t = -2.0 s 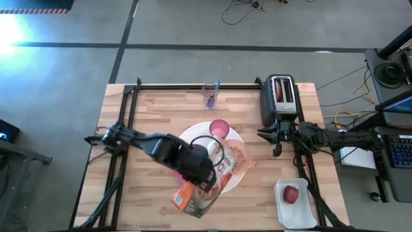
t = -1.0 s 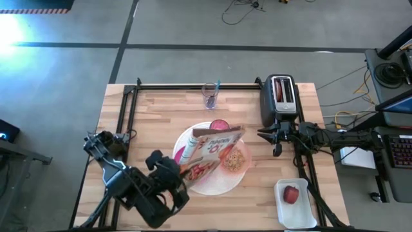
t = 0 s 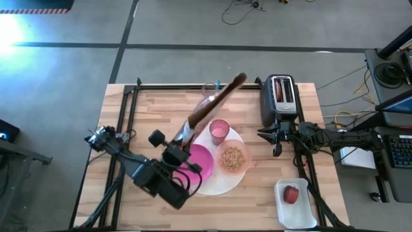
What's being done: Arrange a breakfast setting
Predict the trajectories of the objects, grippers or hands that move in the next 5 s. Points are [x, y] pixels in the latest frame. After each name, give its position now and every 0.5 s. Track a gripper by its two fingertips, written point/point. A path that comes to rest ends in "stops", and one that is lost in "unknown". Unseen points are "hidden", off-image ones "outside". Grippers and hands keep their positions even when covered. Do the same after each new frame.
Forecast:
orange and white cereal bag: [203, 116] [183, 91] [154, 90] [143, 92] [135, 92] stops
robot's left gripper: [193, 131]/[193, 131] [175, 111]/[175, 111] [153, 108]/[153, 108] [142, 111]/[142, 111] [138, 111]/[138, 111] [132, 108]/[134, 108] [131, 108]/[138, 107] [130, 108]/[140, 107] [131, 103]/[142, 102] [127, 99]/[138, 98] [121, 87]/[133, 87]

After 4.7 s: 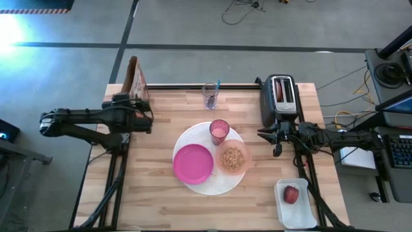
robot's left gripper: [125, 95]/[136, 94] [121, 83]/[133, 84] [122, 77]/[134, 78] [154, 75]/[166, 80] [191, 97]/[200, 105] [203, 122]/[211, 131] [206, 146]/[213, 157] [206, 156]/[211, 167] [201, 152]/[207, 163] [199, 151]/[205, 162] [197, 152]/[203, 163]
robot's right gripper: [257, 134]/[257, 131] [257, 134]/[257, 131] [257, 134]/[257, 131] [257, 134]/[257, 131] [257, 134]/[257, 131] [257, 134]/[257, 131] [257, 134]/[257, 131] [257, 133]/[257, 131] [259, 130]/[259, 128] [264, 116]/[266, 114] [272, 104]/[277, 101]

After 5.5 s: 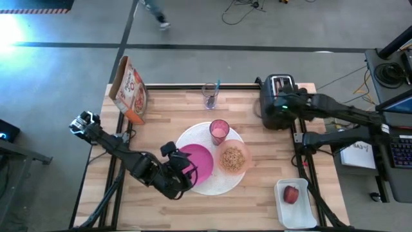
robot's left gripper: [192, 155]/[198, 166] [183, 157]/[189, 167] stops
robot's right gripper: [270, 99]/[277, 96] [279, 89]/[286, 87] [273, 86]/[280, 84] [271, 86]/[277, 84] [275, 84]/[280, 82] [273, 83]/[278, 81] [274, 82]/[279, 81] [275, 83]/[279, 82] [275, 85]/[278, 84] [276, 86]/[277, 85] [277, 80]/[278, 79]

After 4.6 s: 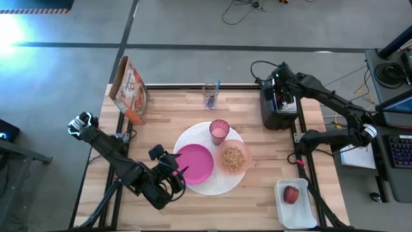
black and silver toaster: [279, 102] [277, 102] [276, 96] stops
bagel half: [279, 93] [279, 92] [281, 85] [277, 90] [278, 87] [268, 89] [253, 108] [232, 137] [218, 150] [205, 158] [204, 160]
robot's right gripper: [276, 86]/[277, 85] [277, 78]/[278, 78] [280, 72]/[281, 72] [279, 81]/[280, 80] [280, 76]/[281, 76] [273, 76]/[273, 76] [254, 97]/[254, 96] [231, 129]/[231, 128] [212, 149]/[212, 148] [202, 151]/[202, 151] [199, 157]/[200, 156]

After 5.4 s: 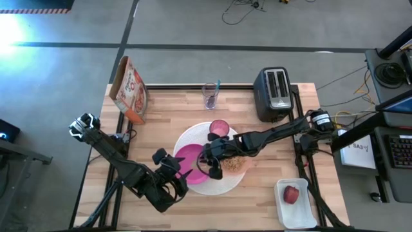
robot's left gripper: [186, 159]/[193, 169] [185, 159]/[192, 169] [184, 156]/[191, 166] [180, 152]/[187, 162] [176, 143]/[184, 153] [169, 132]/[177, 139] [174, 141]/[182, 149] [174, 146]/[182, 154] [165, 146]/[172, 154] [155, 141]/[161, 149] [167, 139]/[171, 148]
robot's right gripper: [199, 161]/[199, 159] [201, 160]/[201, 155] [221, 141]/[221, 137] [231, 145]/[232, 141] [236, 144]/[237, 141] [240, 141]/[241, 138] [252, 139]/[253, 135] [254, 141]/[255, 137] [253, 146]/[255, 144] [243, 147]/[247, 144] [255, 154]/[261, 151]

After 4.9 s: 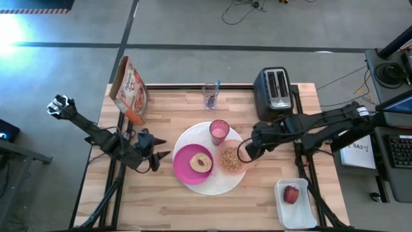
red apple: [291, 195] [291, 195] [291, 195] [291, 195] [291, 195] [291, 195] [291, 195] [292, 196] [291, 196] [288, 196] [282, 194]
robot's right gripper: [252, 152]/[257, 149] [268, 175]/[275, 172] [290, 199]/[299, 198] [289, 202]/[296, 201] [289, 202]/[299, 200] [288, 199]/[298, 197] [286, 199]/[296, 197] [287, 198]/[296, 195] [289, 197]/[294, 196] stops

